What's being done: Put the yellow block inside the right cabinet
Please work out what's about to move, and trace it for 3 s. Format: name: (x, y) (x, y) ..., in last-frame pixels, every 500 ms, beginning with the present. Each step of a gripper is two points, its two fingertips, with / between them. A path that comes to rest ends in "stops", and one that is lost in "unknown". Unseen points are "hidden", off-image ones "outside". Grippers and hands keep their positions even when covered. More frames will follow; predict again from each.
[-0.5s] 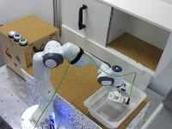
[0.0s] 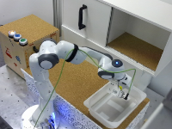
yellow block: (120, 88) hidden hidden hidden (122, 50) (123, 51) (126, 52)
gripper: (123, 88)/(119, 86) (122, 74)/(119, 72) (121, 60)/(118, 58) (120, 52)/(117, 50) (125, 50)/(122, 49) (127, 51)/(124, 49) (128, 51)/(120, 47)

